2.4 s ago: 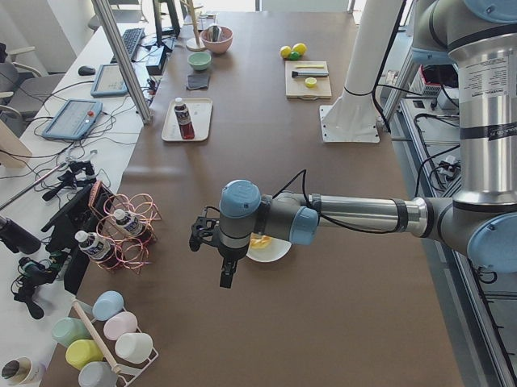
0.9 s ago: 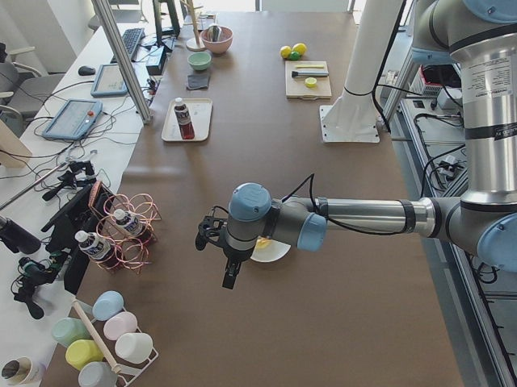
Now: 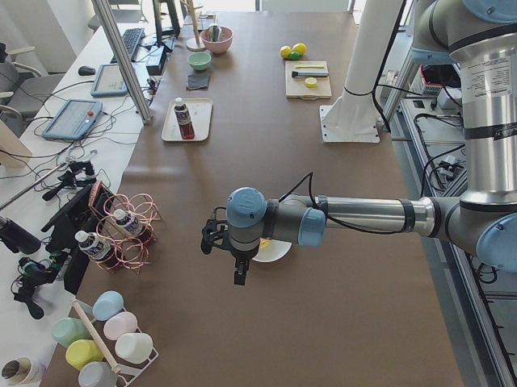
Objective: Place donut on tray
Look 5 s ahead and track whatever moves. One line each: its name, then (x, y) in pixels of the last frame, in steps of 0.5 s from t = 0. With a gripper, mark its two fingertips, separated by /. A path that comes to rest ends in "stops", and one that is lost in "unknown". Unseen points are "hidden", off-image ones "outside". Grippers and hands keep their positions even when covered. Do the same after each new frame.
white round plate: (266, 237) (266, 237) (266, 237) (266, 237) (266, 237) (266, 237) (266, 237) (266, 237) (266, 237) (265, 232) (260, 215)
yellow glazed donut: (258, 239) (258, 239) (258, 239) (258, 239) (258, 239) (258, 239) (258, 239) (258, 239) (258, 239) (257, 235) (252, 217)
robot's left gripper: (241, 279)/(246, 250) (242, 278)/(247, 250) (243, 278)/(248, 250) (243, 278)/(249, 250) (245, 275)/(251, 248) (247, 280)/(253, 254) (252, 277)/(258, 253) (253, 273)/(258, 250) (252, 270)/(257, 250) (252, 266)/(256, 250) (255, 257)/(255, 256)

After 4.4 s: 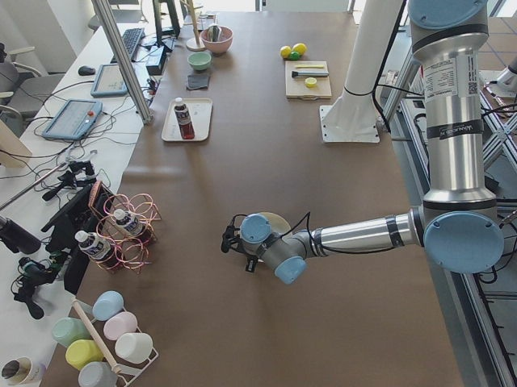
white round plate: (266, 237) (261, 219) (256, 201) (251, 182) (239, 148) (232, 118) (246, 99) (247, 96) stops
yellow glazed donut: (258, 239) (253, 221) (249, 203) (244, 184) (232, 151) (226, 121) (240, 102) (242, 99) stops
robot's left gripper: (252, 267)/(256, 250) (254, 259)/(254, 258) (257, 241)/(257, 240) (246, 211)/(246, 210) (224, 171)/(224, 170) (235, 133)/(235, 133) (250, 114)/(250, 114) (254, 109)/(254, 109) stops
robot's right gripper: (263, 8)/(263, 2) (263, 9)/(263, 3) (262, 9)/(262, 3) (258, 8)/(258, 3) (249, 14)/(249, 10) (245, 28)/(246, 25) (244, 38)/(245, 34) (244, 55)/(245, 51) (251, 69)/(253, 66) (255, 79)/(258, 74) (254, 84)/(257, 79)

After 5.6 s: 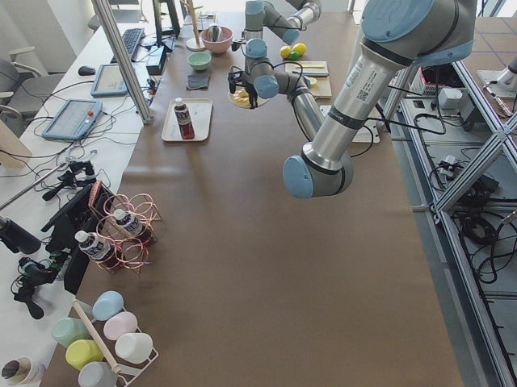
white round plate: (248, 94) (248, 95) (249, 96) (247, 97) (241, 97) (225, 88) (209, 80) (198, 92) (192, 100) (190, 104) (188, 108)
yellow glazed donut: (243, 96) (243, 97) (243, 98) (242, 100) (236, 99) (220, 90) (205, 81) (193, 94) (187, 102) (184, 107) (182, 111)
robot's left gripper: (252, 110)/(252, 109) (252, 110)/(252, 110) (251, 111)/(251, 108) (251, 116)/(250, 102) (248, 117)/(246, 101) (243, 118)/(242, 102) (240, 118)/(239, 102) (238, 119)/(237, 103) (229, 134)/(229, 117) (213, 176)/(218, 157) (205, 202)/(213, 182)
robot's right gripper: (253, 86)/(255, 83) (253, 85)/(254, 85) (254, 85)/(254, 84) (252, 83)/(252, 83) (249, 87)/(249, 86) (233, 73)/(233, 73) (219, 71)/(219, 71) (207, 84)/(207, 84) (208, 95)/(208, 95) (207, 99)/(207, 99) (202, 102)/(203, 102)

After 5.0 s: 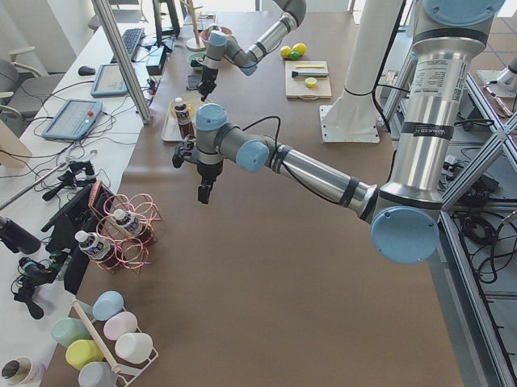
robot's left gripper: (205, 203)/(213, 183) (202, 207)/(210, 186) (200, 208)/(208, 187) (194, 226)/(204, 203) (189, 240)/(200, 216) (188, 241)/(200, 217) (188, 242)/(200, 218) (191, 255)/(201, 229) (194, 267)/(205, 240) (198, 283)/(209, 255) (200, 289)/(210, 260)
robot's right gripper: (202, 102)/(202, 102) (200, 102)/(200, 102) (194, 96)/(202, 95) (203, 78)/(213, 74) (221, 47)/(227, 42) (234, 31)/(240, 26) (253, 26)/(255, 19) (259, 11)/(257, 2) (259, 4)/outside stops

